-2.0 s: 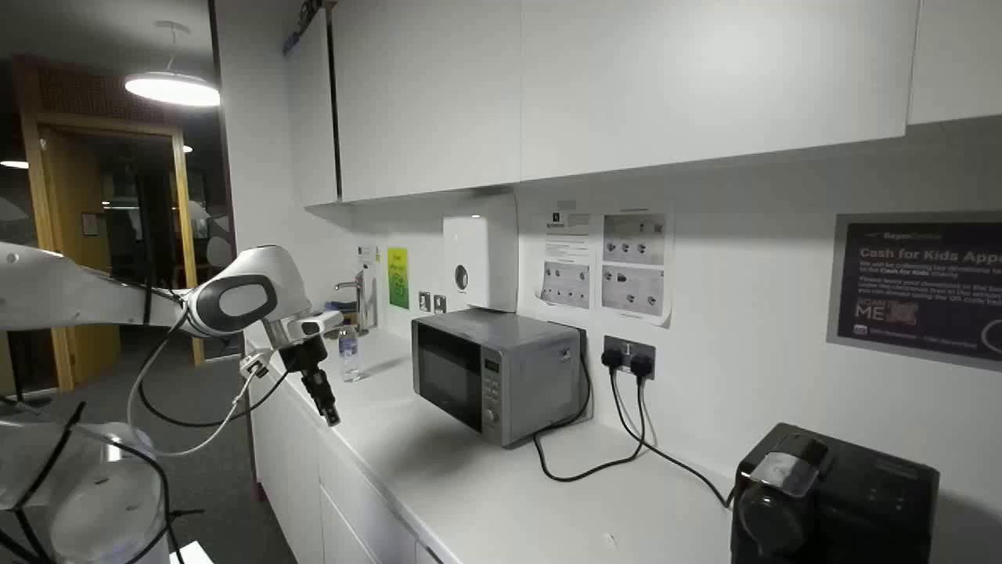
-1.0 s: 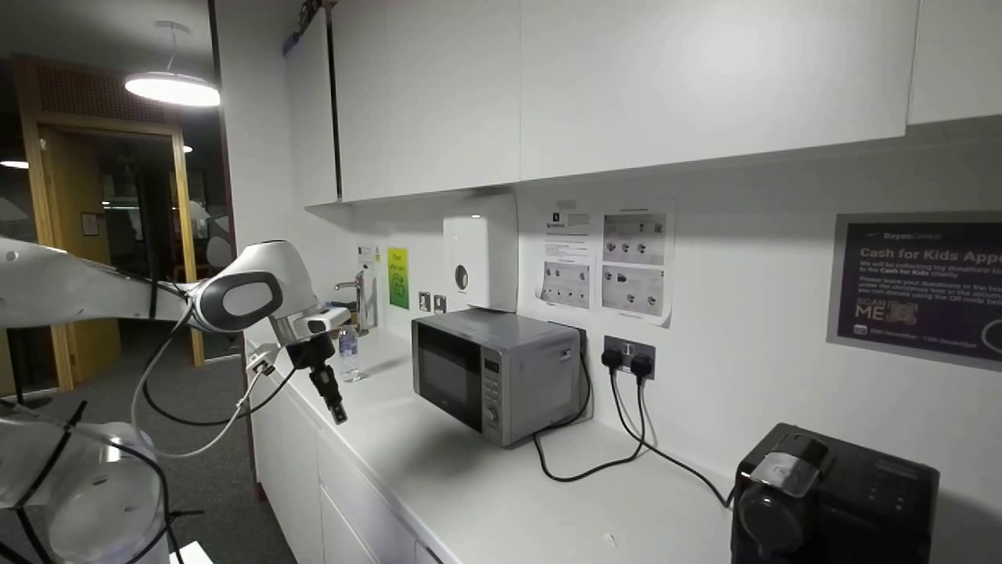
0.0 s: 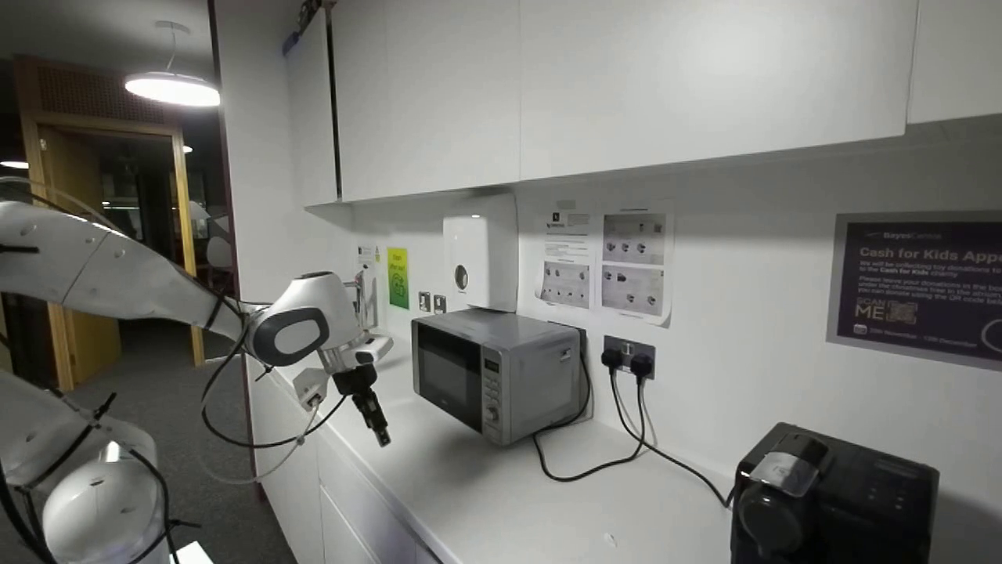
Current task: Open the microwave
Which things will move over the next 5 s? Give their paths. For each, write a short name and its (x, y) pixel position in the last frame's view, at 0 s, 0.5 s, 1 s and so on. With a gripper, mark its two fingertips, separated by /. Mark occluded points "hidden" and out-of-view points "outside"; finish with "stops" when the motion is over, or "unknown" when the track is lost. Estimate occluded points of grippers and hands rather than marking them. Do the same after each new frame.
gripper: (388, 442)/(375, 426) (417, 450)/(400, 436) (439, 450)/(420, 438) (454, 443)/(434, 432) (454, 444)/(433, 433) (455, 442)/(434, 430) (455, 442)/(434, 431) (469, 446)/(448, 435) (498, 448)/(473, 439) (482, 434)/(458, 424) (480, 432)/(465, 425)

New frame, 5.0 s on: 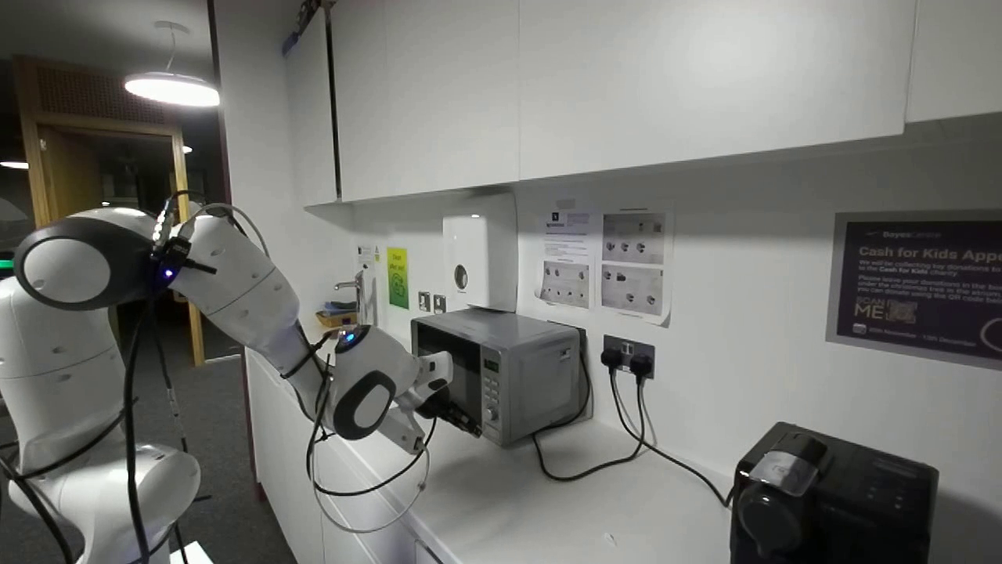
gripper: (480, 432)/(465, 425) (480, 427)/(480, 427) (485, 434)/(484, 434) (488, 435)/(488, 435) (487, 436)/(486, 436) stops

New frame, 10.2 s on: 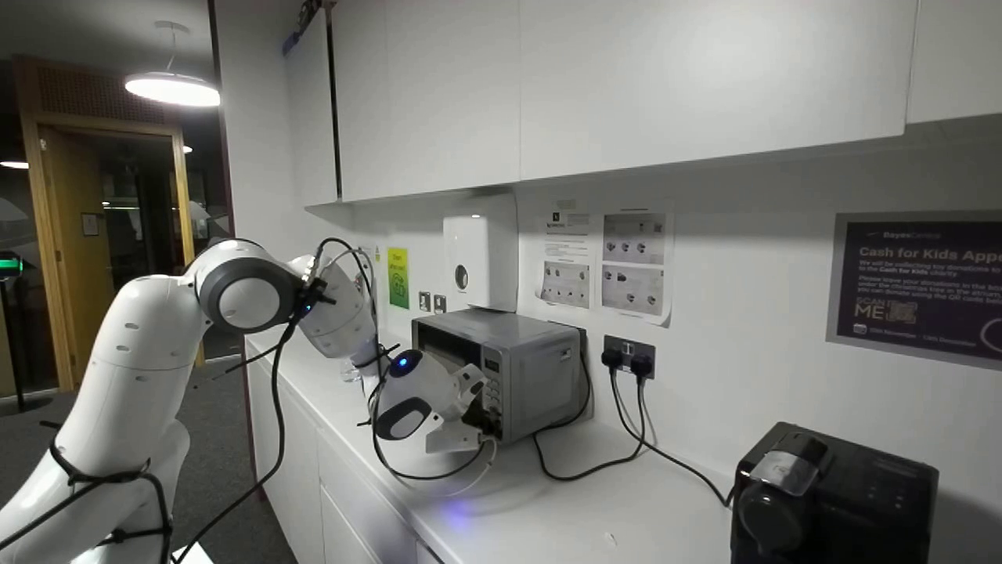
microwave door: (446, 371) (446, 371) (445, 371) (421, 377) (431, 376) stops
gripper: (498, 437)/(498, 437) (498, 437)/(498, 437) (498, 437)/(498, 437) (499, 437)/(498, 437) (498, 437)/(498, 437) (498, 437)/(498, 437) (498, 436)/(497, 436) (496, 435)/(495, 435) (488, 431)/(487, 431) (481, 414)/(481, 414) (477, 396)/(477, 396)

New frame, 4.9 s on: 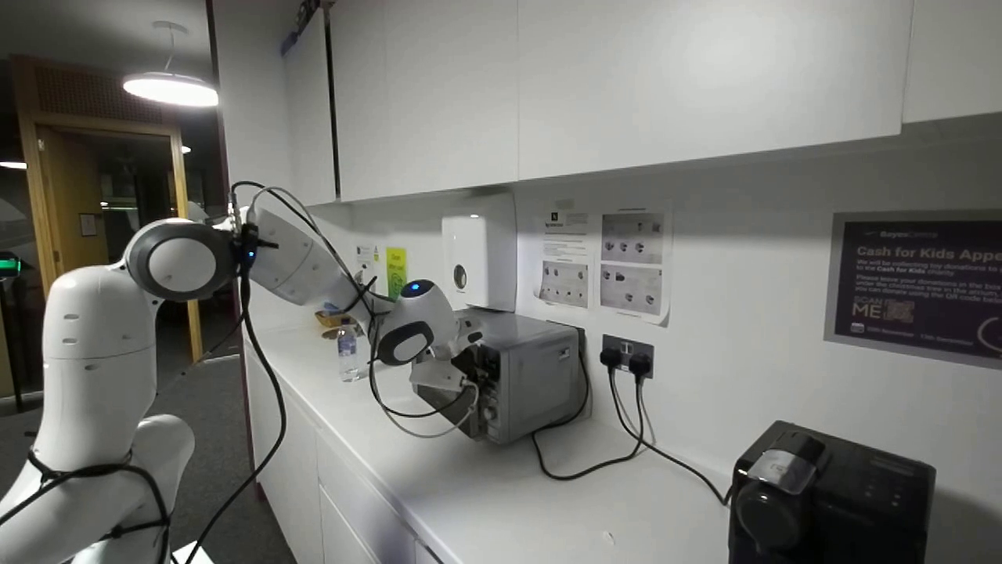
gripper: (479, 396)/(479, 396) (455, 401)/(455, 401) (452, 393)/(452, 392) (452, 379)/(452, 379) (447, 361)/(447, 361) (445, 347)/(445, 347) (449, 331)/(449, 331) (455, 336)/(455, 336) (459, 344)/(458, 344) (452, 349)/(452, 349) (441, 352)/(441, 352)

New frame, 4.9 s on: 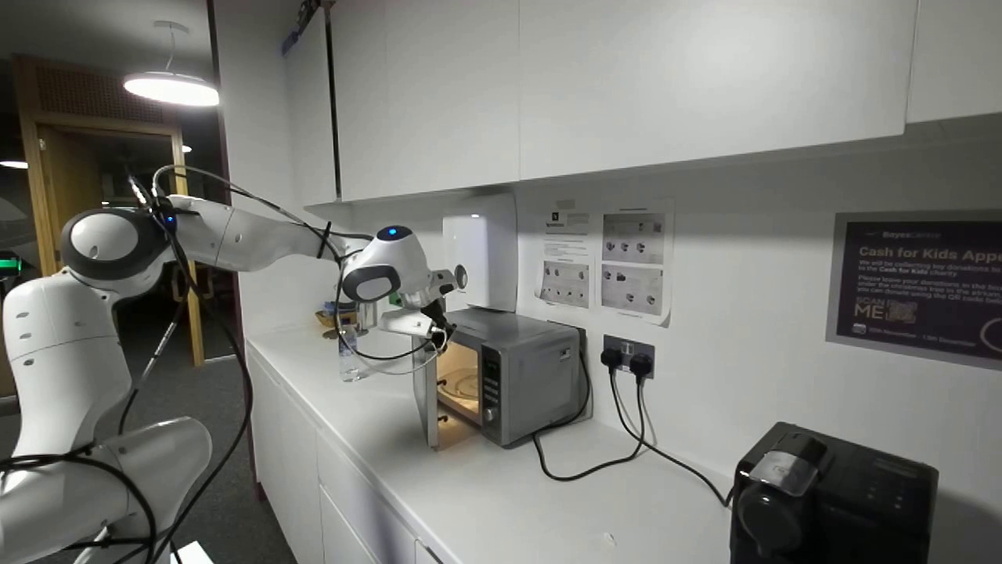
microwave door: (424, 379) (417, 379) (404, 381) (389, 379) (379, 378) (372, 375) (366, 372) (361, 369) stops
gripper: (444, 352)/(443, 352) (429, 353)/(429, 353) (408, 351)/(408, 351) (388, 350)/(388, 350) (375, 351)/(375, 351) (365, 354)/(365, 353) (360, 344)/(360, 344) stops

